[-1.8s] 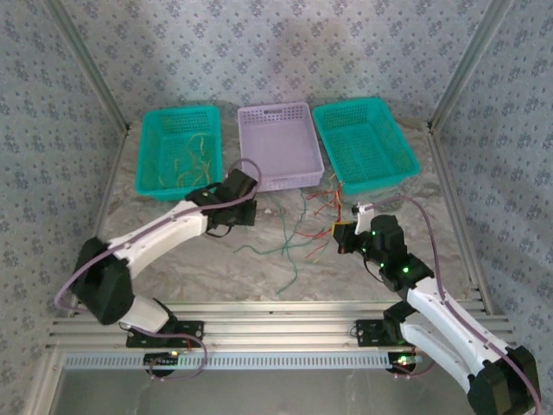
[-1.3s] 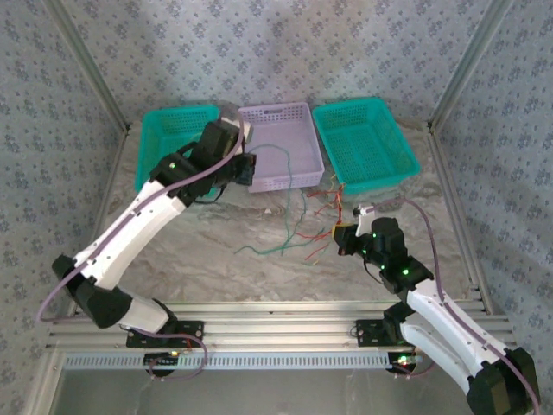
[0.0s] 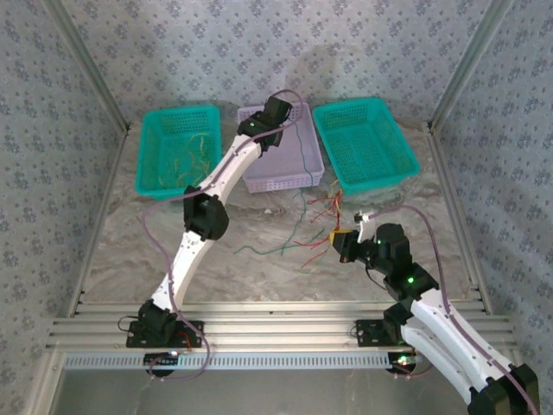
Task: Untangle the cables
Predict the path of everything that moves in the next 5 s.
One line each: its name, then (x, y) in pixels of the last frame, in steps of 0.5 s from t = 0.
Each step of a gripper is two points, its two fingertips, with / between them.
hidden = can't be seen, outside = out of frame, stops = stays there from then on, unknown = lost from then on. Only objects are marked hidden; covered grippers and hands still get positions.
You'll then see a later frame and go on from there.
green cable: (302, 154) (293, 151) (287, 157) (285, 157) (284, 156) (284, 156) (284, 156) (284, 156) (289, 163) stops
green cable: (296, 222) (296, 222) (296, 222) (296, 222) (296, 222) (296, 222) (293, 223) (288, 223) (296, 227) (287, 207) (278, 164)
red cable: (326, 225) (323, 226) (323, 226) (328, 225) (341, 225) (357, 225) (364, 226) stops
red cable: (325, 222) (322, 222) (322, 222) (327, 222) (340, 222) (356, 222) (362, 223) stops
yellow-green striped cable: (331, 227) (329, 227) (329, 227) (334, 226) (346, 225) (362, 225) (368, 226) stops
robot's left gripper: (263, 128)/(263, 128) (254, 128)/(258, 130) (249, 139)/(265, 144) (258, 122)/(285, 126) (255, 206)/(282, 214) (275, 226)/(299, 233) (280, 229)/(296, 234) (288, 228)/(290, 229) (297, 233)/(297, 233) (285, 217)/(285, 217) (271, 168)/(271, 168)
robot's right gripper: (332, 234)/(332, 234) (330, 234)/(330, 234) (330, 234)/(330, 234) (336, 233)/(336, 233) (348, 232)/(348, 232) (363, 235)/(363, 235) stops

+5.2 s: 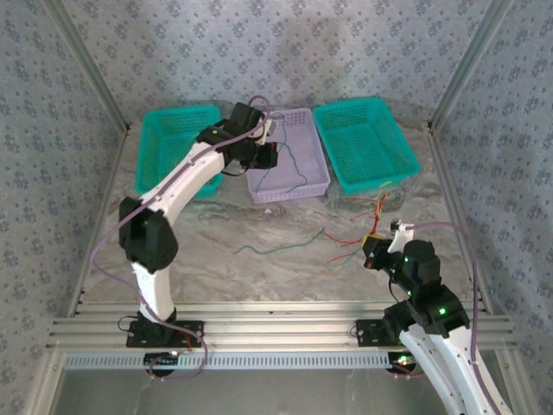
green cable: (276, 150) (280, 156) (282, 159) stops
green cable: (281, 246) (281, 246) (281, 246) (281, 246) (281, 246) (281, 246) (278, 243) (272, 232) (272, 226) (279, 187) (278, 159)
robot's left gripper: (274, 162)/(274, 162) (277, 166)/(282, 166) (273, 165)/(290, 167) (248, 208)/(269, 210) (229, 236)/(254, 238) (227, 246)/(254, 248) (229, 248)/(244, 249) (234, 248)/(238, 248) (243, 251)/(243, 251) (246, 227)/(246, 227) (252, 175)/(252, 175)

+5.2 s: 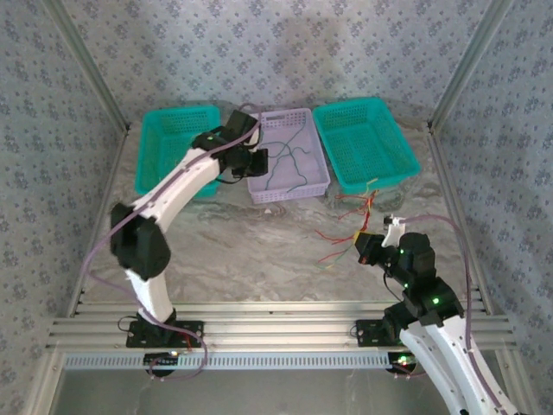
green cable: (276, 152) (289, 162) (285, 169) stops
red cable: (354, 224) (351, 224) (349, 224) (344, 225) (324, 229) (311, 239) (307, 241) (304, 244) (306, 229) (293, 233) (271, 235)
red cable: (353, 221) (349, 220) (347, 221) (343, 221) (324, 224) (310, 231) (304, 233) (302, 237) (304, 230) (305, 239) (291, 246)
yellow-green striped cable: (358, 226) (355, 225) (353, 225) (348, 227) (329, 233) (314, 241) (309, 245) (307, 246) (309, 236) (289, 233) (261, 232)
robot's left gripper: (263, 170)/(264, 169) (278, 175)/(278, 175) (265, 191)/(266, 191) (260, 170)/(283, 166) (270, 197)/(294, 194) (284, 222)/(306, 217) (281, 213)/(298, 209) (293, 215)/(301, 213) (278, 209)/(278, 209) (235, 214)/(235, 214) (208, 212)/(208, 212)
robot's right gripper: (357, 233)/(357, 233) (354, 233)/(354, 233) (353, 234)/(353, 234) (351, 234)/(351, 234) (328, 239)/(328, 239) (314, 245)/(314, 244) (312, 248)/(312, 248) (308, 254)/(308, 253) (317, 245)/(318, 245) (333, 243)/(333, 243) (328, 234)/(329, 234)

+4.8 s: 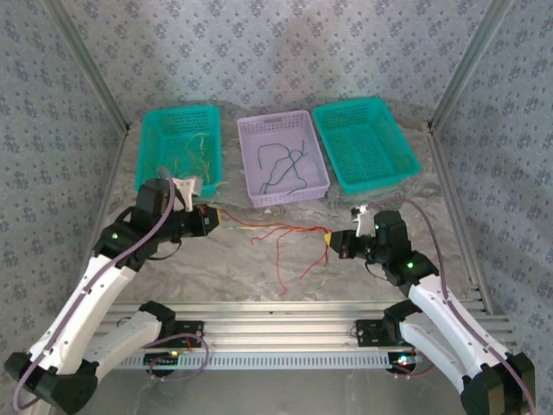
red cable: (276, 234) (259, 237) (249, 239) (258, 238) (262, 234) (266, 229) (277, 223) (302, 221) (325, 219) stops
red cable: (300, 244) (274, 251) (258, 256) (263, 252) (268, 247) (286, 241) (312, 232) (337, 229) (359, 225) (380, 228) (372, 227)
yellow-green striped cable: (267, 232) (250, 232) (240, 231) (248, 229) (251, 226) (250, 222) (246, 216) (243, 211) (238, 205) (170, 191) (161, 153)
robot's left gripper: (216, 214)/(216, 214) (186, 211)/(186, 211) (202, 213)/(202, 213) (214, 211)/(214, 211) (215, 209)/(215, 209) (212, 209)/(212, 209) (197, 206)/(197, 206) (181, 207)/(181, 207) (171, 208)/(171, 208) (128, 180)/(128, 180) (138, 143)/(138, 143)
robot's right gripper: (330, 237)/(330, 237) (343, 239)/(353, 241) (287, 247)/(297, 241) (246, 256)/(256, 249) (246, 238)/(259, 232) (268, 230)/(268, 230) (336, 220)/(336, 220) (380, 221)/(380, 221) (388, 220)/(388, 220) (395, 224)/(395, 224) (385, 221)/(385, 221)

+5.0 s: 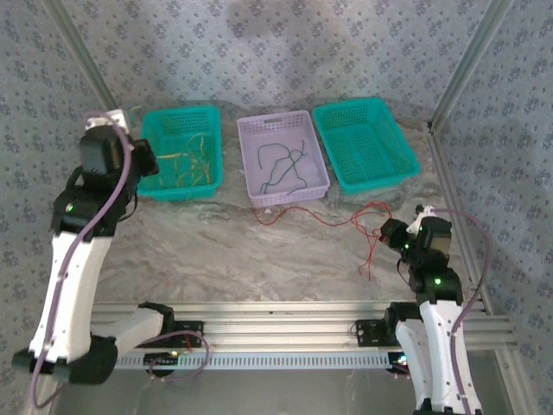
red cable: (328, 220) (326, 219) (324, 218) (321, 218) (319, 219) (316, 217) (314, 216) (311, 216) (308, 215) (306, 214) (308, 208)
red cable: (372, 227) (367, 223) (361, 219) (355, 215) (351, 217) (344, 215) (340, 213) (335, 212) (330, 209) (326, 207) (332, 199)
yellow-green striped cable: (161, 154) (162, 143) (164, 133) (165, 122) (173, 141) (172, 142) (170, 140) stops
robot's left gripper: (136, 145)/(136, 145) (126, 114)/(126, 114) (107, 83)/(107, 83) (124, 103)/(124, 103) (156, 148)/(156, 148) (164, 164)/(187, 155) (150, 150)/(180, 135) (166, 158)/(196, 144) (221, 185)/(249, 177) (275, 204)/(295, 201) (289, 205)/(300, 205)
robot's right gripper: (385, 222)/(385, 222) (378, 217)/(378, 217) (375, 216)/(375, 216) (370, 216)/(370, 216) (364, 218)/(365, 218) (359, 216)/(359, 216) (352, 214)/(352, 215) (351, 214)/(351, 214) (344, 210)/(344, 210) (340, 210)/(340, 210) (349, 195)/(349, 195)

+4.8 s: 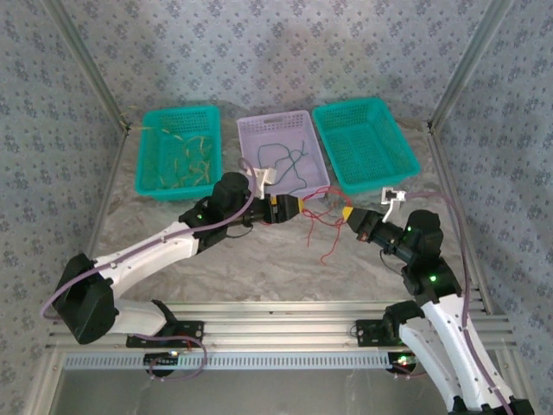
red cable: (306, 214) (312, 201) (303, 207) (302, 212) (302, 209) (302, 207) (301, 205) (301, 204) (305, 201) stops
red cable: (327, 207) (339, 188) (322, 199) (321, 205) (315, 204) (309, 202) (304, 201) (307, 200) (315, 198) stops
robot's left gripper: (289, 203)/(302, 203) (285, 214)/(301, 215) (287, 206)/(304, 208) (289, 196)/(298, 196) (287, 203)/(293, 203) (289, 202)/(289, 202) (280, 203)/(280, 203) (282, 204)/(282, 204) stops
robot's right gripper: (344, 209)/(344, 209) (350, 179)/(350, 179) (339, 191)/(339, 191) (333, 199)/(333, 199) (333, 197)/(333, 198) (331, 202)/(331, 202) (327, 209)/(335, 209) (290, 233)/(298, 234) (298, 215)/(304, 216) (299, 213)/(306, 215) (300, 210)/(306, 212)

